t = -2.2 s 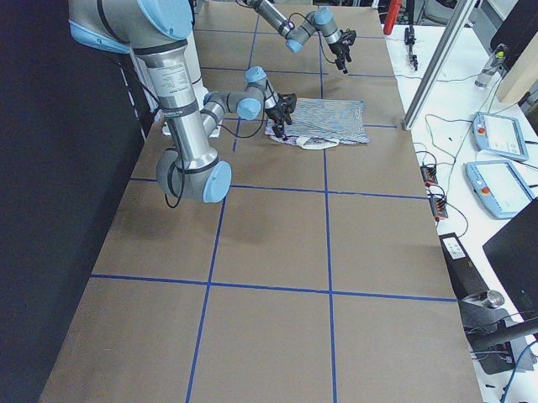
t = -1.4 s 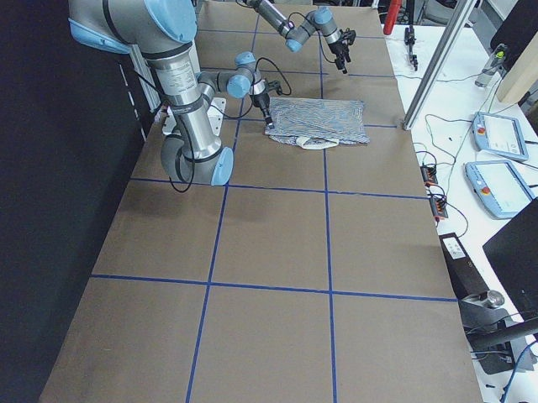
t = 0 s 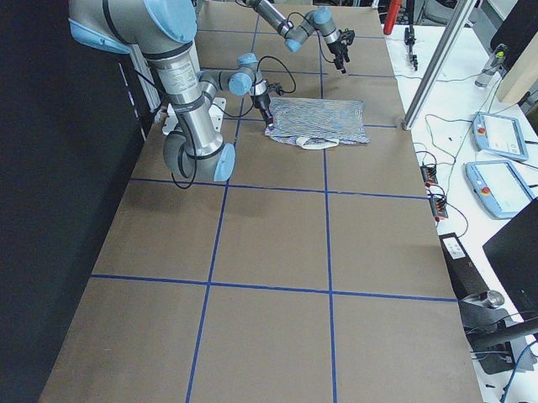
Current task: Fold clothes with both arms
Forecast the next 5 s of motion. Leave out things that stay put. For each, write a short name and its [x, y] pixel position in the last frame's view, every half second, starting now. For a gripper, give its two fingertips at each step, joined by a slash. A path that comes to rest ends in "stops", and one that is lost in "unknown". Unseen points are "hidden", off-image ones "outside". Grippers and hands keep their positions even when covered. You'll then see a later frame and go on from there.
robot's left gripper: [347, 64]/[344, 75] [347, 64]/[344, 75] [347, 65]/[343, 75] [343, 67]/[339, 75] [316, 77]/[314, 83] [280, 89]/[280, 93] [267, 100]/[269, 104] stops
robot's right gripper: [272, 130]/[272, 131] [270, 137]/[270, 137] [269, 141]/[269, 142] [269, 130]/[274, 139] [270, 120]/[273, 136] [272, 118]/[273, 135] [273, 118]/[273, 135] [273, 118]/[274, 135] [273, 119]/[274, 136] [274, 120]/[273, 136] [275, 119]/[270, 130]

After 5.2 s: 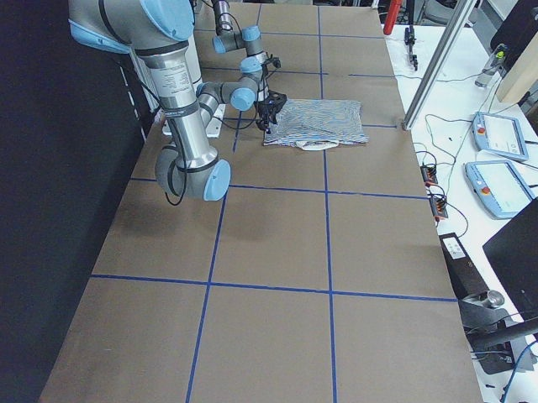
striped shirt: [316, 123] [316, 123] [316, 123] [316, 123] [316, 123] [316, 123] [316, 123] [315, 123] [303, 121] [292, 119] [287, 119]
robot's left gripper: [267, 103]/[267, 103] [267, 103]/[267, 103] [267, 103]/[267, 103] [267, 103]/[267, 103] [267, 103]/[267, 103] [267, 103]/[267, 103] [267, 103]/[267, 103] [267, 103]/[267, 103] [263, 92]/[263, 92] [251, 65]/[251, 65] [263, 70]/[263, 70]
robot's right gripper: [275, 123]/[269, 133] [274, 133]/[268, 141] [272, 132]/[266, 140] [273, 131]/[267, 138] [276, 133]/[270, 140] [276, 134]/[271, 141] [275, 136]/[272, 138] [275, 134]/[274, 135] [273, 124]/[273, 124] [258, 103]/[257, 103] [273, 107]/[272, 108]

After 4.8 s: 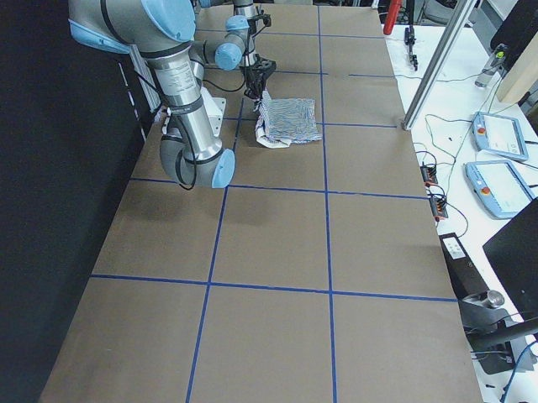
striped shirt: [285, 118] [290, 120] [294, 121] [296, 122] stops
robot's left gripper: [254, 67]/[254, 67] [278, 74]/[278, 74] [298, 83]/[298, 84] [306, 91]/[306, 91] [307, 91]/[308, 93] [313, 76]/[311, 85] [313, 75]/[312, 84] [313, 76]/[312, 84] [312, 77]/[311, 85] [304, 92]/[304, 101] [305, 99]/[305, 109]
robot's right gripper: [262, 104]/[261, 105] [288, 111]/[287, 112] [304, 119]/[303, 120] [310, 127]/[309, 127] [312, 125]/[311, 128] [309, 112]/[305, 123] [301, 117]/[299, 128] [316, 126]/[314, 136] [346, 132]/[344, 142] [351, 130]/[350, 142] [350, 130]/[349, 142]

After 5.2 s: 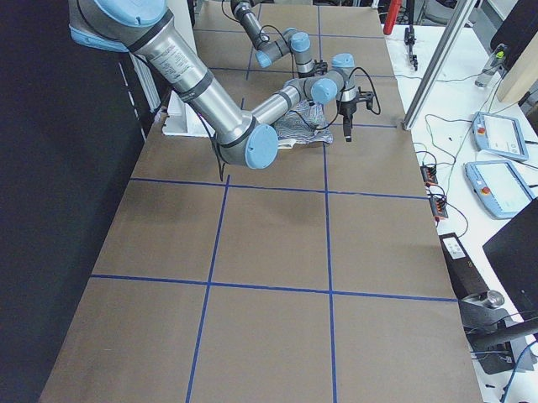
robot's left gripper: [309, 97]/[309, 107] [328, 86]/[327, 97] [339, 76]/[336, 87] [339, 76]/[336, 86] [339, 75]/[336, 85] [339, 75]/[336, 85] [337, 73]/[334, 82] [334, 53]/[328, 61] [338, 13]/[329, 23] [323, 0]/[316, 9] outside/[308, 5]
robot's right gripper: [350, 130]/[349, 142] [340, 123]/[339, 135] [325, 117]/[323, 129] [318, 129]/[317, 133] [318, 132]/[318, 132] [325, 134]/[325, 135] [331, 130]/[330, 137] [334, 142]/[338, 157] [328, 188]/[337, 208] [298, 249]/[305, 276] [280, 280]/[283, 310]

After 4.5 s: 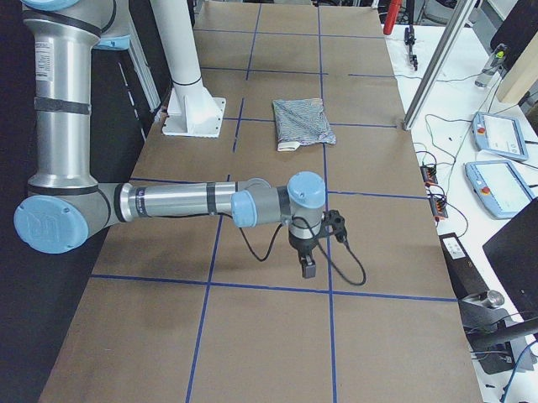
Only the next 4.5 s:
robot's left gripper: [323, 0]/[316, 9] outside/[308, 5] outside/[302, 1] outside outside/[300, 0] outside/[299, 0] stops
robot's right gripper: [297, 251]/[304, 278] [280, 281]/[283, 310] [281, 281]/[285, 310] [286, 277]/[290, 306] [286, 272]/[289, 302] [282, 269]/[284, 298] stops

